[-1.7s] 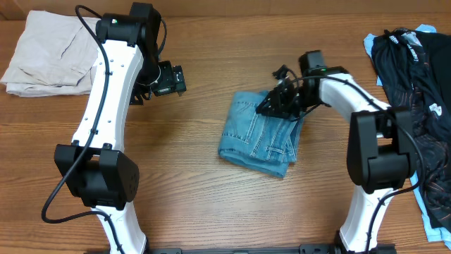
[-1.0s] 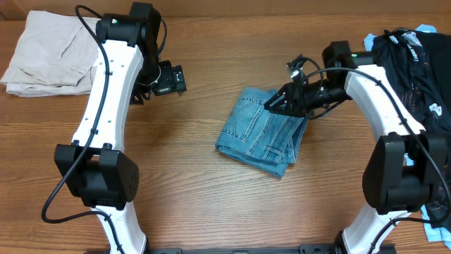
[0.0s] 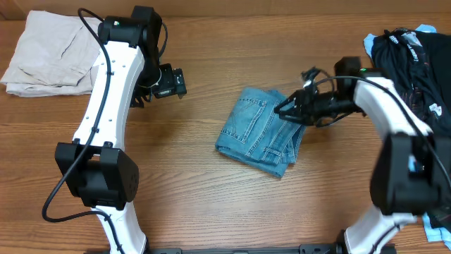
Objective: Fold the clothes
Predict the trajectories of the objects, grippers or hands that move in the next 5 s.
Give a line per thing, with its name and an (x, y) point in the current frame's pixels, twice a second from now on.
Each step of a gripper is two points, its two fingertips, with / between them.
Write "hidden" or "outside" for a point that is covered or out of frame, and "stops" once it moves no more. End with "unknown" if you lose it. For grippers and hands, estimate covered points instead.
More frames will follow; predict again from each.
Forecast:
robot's right gripper: (275, 111)/(279, 116) (242, 139)/(247, 140) (252, 157)/(256, 160) (264, 132)/(269, 134) (228, 140)/(233, 140) (226, 148)/(230, 151) (246, 92)/(253, 95) (244, 102)/(251, 106) (270, 79)/(275, 84) (276, 101)/(281, 105) (277, 116)/(281, 121)

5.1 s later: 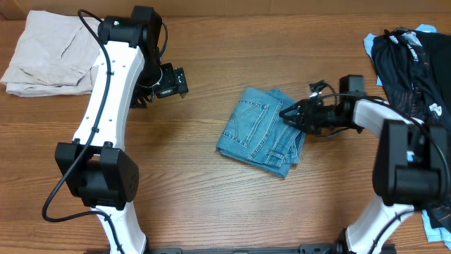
folded blue denim shorts: (264, 131) (264, 131) (264, 131) (264, 131) (269, 132) (278, 132) (259, 116) (197, 78) (153, 61) (124, 47) (98, 37)
robot's left gripper: (147, 107)/(183, 97) (165, 96)/(198, 91) (209, 109)/(234, 109) (220, 120)/(243, 119) (230, 129)/(252, 126) (254, 141)/(256, 141) (236, 123)/(237, 122) (172, 93)/(173, 92) (138, 80)/(140, 79) (118, 56)/(120, 55) (81, 55)/(82, 53)
robot's right gripper: (280, 115)/(284, 120) (300, 100)/(319, 110) (310, 113)/(335, 125) (310, 118)/(335, 131) stops

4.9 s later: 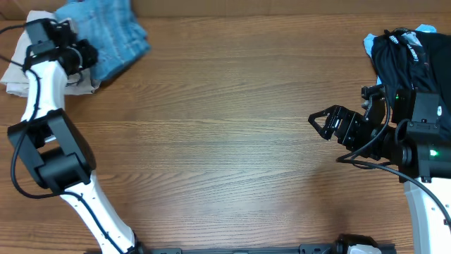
folded blue denim shorts: (104, 37) (77, 38) (59, 36) (54, 40) (54, 50) (53, 54) stops
robot's left gripper: (90, 54)/(92, 52) (64, 60)/(66, 58) (55, 49)/(57, 47) (50, 64)/(57, 55) (55, 91)/(64, 77) (40, 50)/(42, 48) (28, 44)/(29, 43) (32, 70)/(36, 68) (21, 32)/(22, 32) (30, 59)/(34, 56) (8, 54)/(34, 40)
robot's right gripper: (309, 120)/(335, 132) (309, 122)/(334, 133) (309, 123)/(334, 135) (309, 124)/(334, 136) (309, 124)/(335, 136) (309, 125)/(334, 138) (310, 126)/(337, 139) (311, 126)/(338, 139) (310, 126)/(337, 140) (309, 127)/(335, 142) (309, 128)/(335, 143)

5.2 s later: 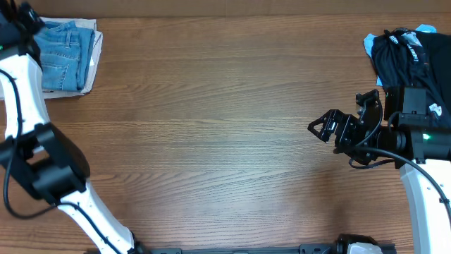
robot's left gripper: outside/(21, 6) (18, 8)/outside (61, 54)/(107, 43) (84, 138)/(135, 139) (123, 182)/(167, 193) (131, 183)/(172, 195) stops
robot's right gripper: (309, 128)/(335, 143) (309, 125)/(335, 138) (319, 151)/(348, 156) (320, 179)/(349, 180) (321, 190)/(351, 189) (344, 210)/(380, 207) (350, 206)/(388, 208) (344, 216)/(380, 220) (349, 209)/(386, 212) (353, 174)/(392, 174) (332, 140)/(367, 136)

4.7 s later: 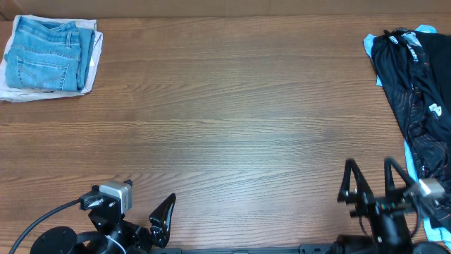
robot's left gripper: (132, 183)/(173, 195) (133, 183)/(173, 195) (133, 183)/(173, 195) (133, 183)/(173, 195) (133, 183)/(173, 195) (130, 183)/(170, 192) (139, 145)/(177, 158) (130, 143)/(166, 148) (123, 147)/(160, 149) stops
robot's right gripper: (348, 159)/(386, 157) (323, 140)/(358, 135) (316, 145)/(351, 140) stops

